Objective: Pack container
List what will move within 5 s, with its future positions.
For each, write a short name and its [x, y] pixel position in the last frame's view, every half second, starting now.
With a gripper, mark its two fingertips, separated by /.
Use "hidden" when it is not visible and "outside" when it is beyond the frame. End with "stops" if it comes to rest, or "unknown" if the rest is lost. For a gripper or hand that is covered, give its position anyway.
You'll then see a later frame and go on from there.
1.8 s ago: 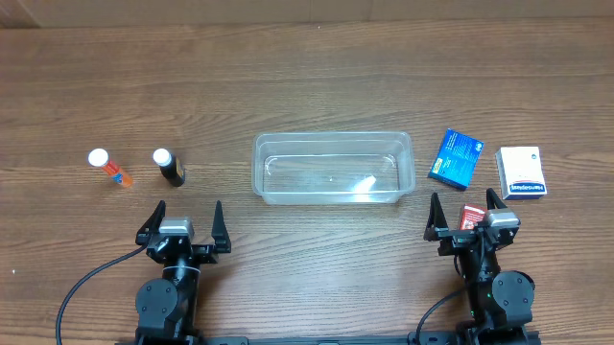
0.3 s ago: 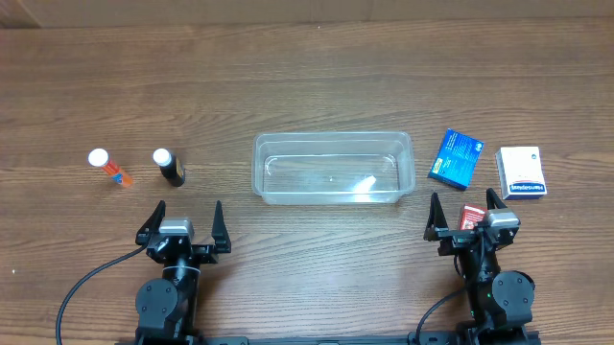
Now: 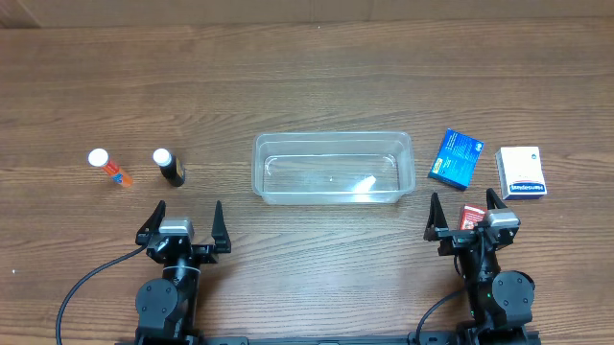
dark bottle with white cap: [169, 168] [169, 168] [169, 168] [169, 168] [169, 168] [169, 168] [170, 168] [172, 169] [174, 171] [195, 123] [244, 136]
robot's left gripper: [164, 203]/[217, 203] [164, 203]/[217, 203] [164, 202]/[216, 202] [155, 204]/[207, 198] [159, 159]/[215, 151] [127, 154]/[175, 132] [151, 170]/[187, 154] [163, 159]/[175, 154] [162, 169]/[178, 162] [166, 126]/[176, 123] [278, 120]/[289, 120]
robot's right gripper: [435, 195]/[486, 191] [435, 195]/[486, 191] [434, 195]/[483, 192] [442, 169]/[489, 174] [432, 137]/[484, 143] [449, 154]/[499, 165] stops

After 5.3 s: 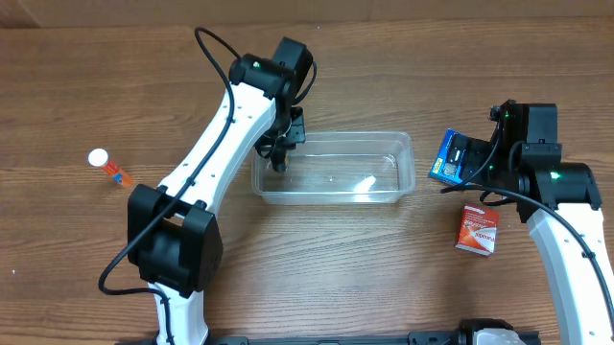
orange tube with white cap: [110, 168] [110, 168] hidden [110, 168] [110, 168] [170, 163] [230, 158] [277, 157] [270, 173] stops
robot's left gripper: [273, 145]/[282, 145] [262, 151]/[288, 149] [146, 116]/[186, 97] [71, 171]/[105, 141] [88, 174]/[120, 149] [104, 170]/[116, 161] [157, 128]/[168, 123] [267, 155]/[278, 154] [259, 167]/[283, 166] [240, 131]/[288, 126] [139, 105]/[192, 79]
robot's right gripper: [449, 154]/[500, 165] [450, 154]/[500, 165] [450, 153]/[500, 165] [450, 153]/[500, 165] [450, 153]/[500, 165] [450, 154]/[500, 165] [450, 153]/[500, 165] [449, 155]/[500, 166] [451, 155]/[502, 166] [449, 157]/[499, 168] [443, 149]/[487, 164]

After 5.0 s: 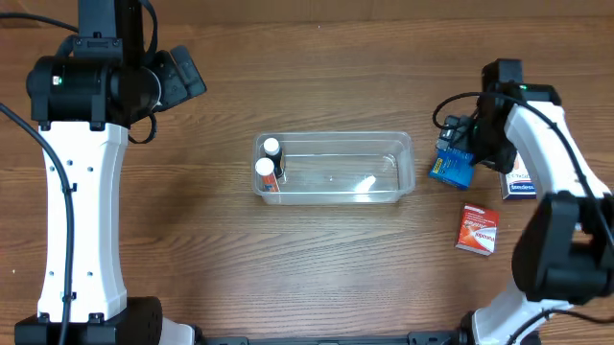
blue box: [456, 159] [455, 159] [427, 143] [392, 129] [388, 158] [377, 172] stops
white Hansaplast box: [521, 172] [521, 172] [521, 172] [521, 172] [521, 172] [521, 172] [521, 172] [520, 173] [518, 173] [501, 161] [419, 121]
robot's right gripper: [443, 149]/[487, 164] [432, 157]/[473, 172] [444, 133]/[476, 144] [373, 142]/[411, 139] [372, 161]/[409, 158] [367, 162]/[413, 158] [534, 114]/[590, 130] [506, 157]/[551, 164] [496, 172]/[538, 180] [499, 172]/[528, 178] [380, 122]/[414, 119]

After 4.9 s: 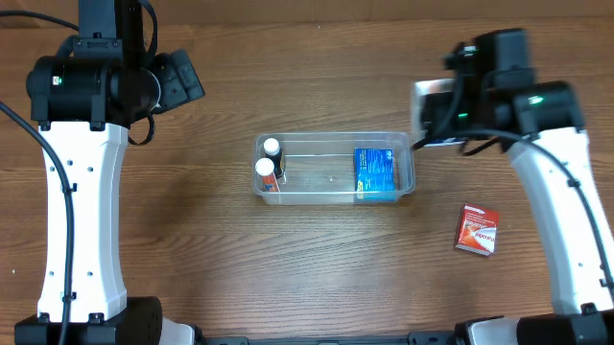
white Hansaplast box: [438, 113] [339, 150] [340, 165] [333, 172] stops
red Panadol box: [477, 229] [477, 229] [477, 229] [477, 229] [477, 229] [477, 229] [475, 230] [440, 189] [384, 146] [386, 162] [386, 165]
robot's left gripper: [139, 105]/[191, 82] [138, 107]/[192, 84] [138, 107]/[192, 85] [138, 107]/[192, 85] [137, 103]/[191, 81] [137, 101]/[191, 80] [137, 101]/[191, 80] [137, 101]/[191, 80] [137, 103]/[191, 81] [137, 103]/[191, 81] [147, 80]/[205, 77]
robot's right gripper: [421, 118]/[456, 116] [326, 153]/[356, 153] [323, 163]/[360, 164] [329, 164]/[374, 164] [469, 156]/[521, 186] [461, 213]/[505, 236] [456, 221]/[489, 235] [454, 141]/[486, 149] [363, 150]/[395, 149] [366, 160]/[408, 159] [448, 64]/[496, 76]

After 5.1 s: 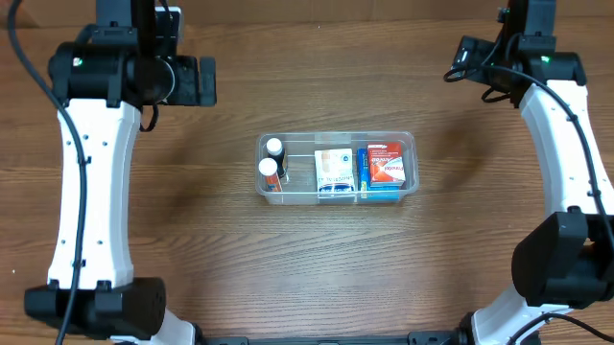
robot's left gripper: [155, 84]/[212, 84] [138, 123]/[201, 125] [123, 237]/[184, 223] [122, 237]/[184, 223] [122, 237]/[183, 223] [122, 237]/[183, 224] [122, 237]/[183, 224] [122, 237]/[183, 224] [146, 222]/[199, 214] [161, 202]/[215, 205] [158, 200]/[212, 203]
robot's right gripper: [460, 60]/[507, 73] [449, 91]/[503, 103] [440, 152]/[492, 165] [440, 149]/[493, 162] [454, 201]/[505, 210] [454, 191]/[505, 195] [447, 192]/[497, 195] stops

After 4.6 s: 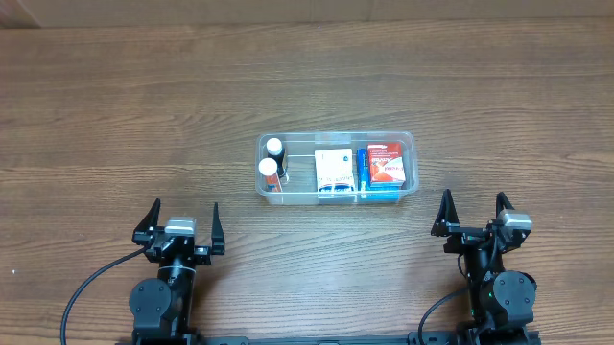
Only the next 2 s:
robot's left gripper: [160, 201]/[214, 205] [151, 202]/[205, 201] [143, 206]/[198, 200] stops

